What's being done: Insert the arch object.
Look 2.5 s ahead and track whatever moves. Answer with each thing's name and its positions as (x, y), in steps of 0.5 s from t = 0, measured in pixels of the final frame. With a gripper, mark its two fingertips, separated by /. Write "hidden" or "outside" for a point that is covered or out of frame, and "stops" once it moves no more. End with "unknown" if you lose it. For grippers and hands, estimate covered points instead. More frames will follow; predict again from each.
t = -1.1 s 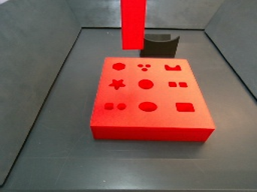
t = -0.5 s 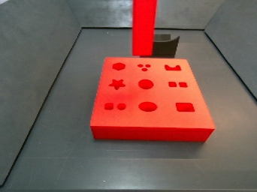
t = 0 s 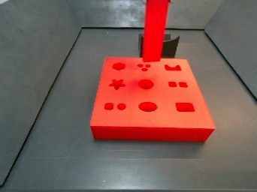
red arch peg: (156, 25) (167, 29) (175, 37) (182, 38) (179, 40) (176, 52)
gripper: (166, 1)/(146, 2) (177, 10)/(159, 11) (186, 19)/(169, 19) (193, 21)/(175, 21) (189, 23)/(172, 23) (185, 38)/(169, 39)

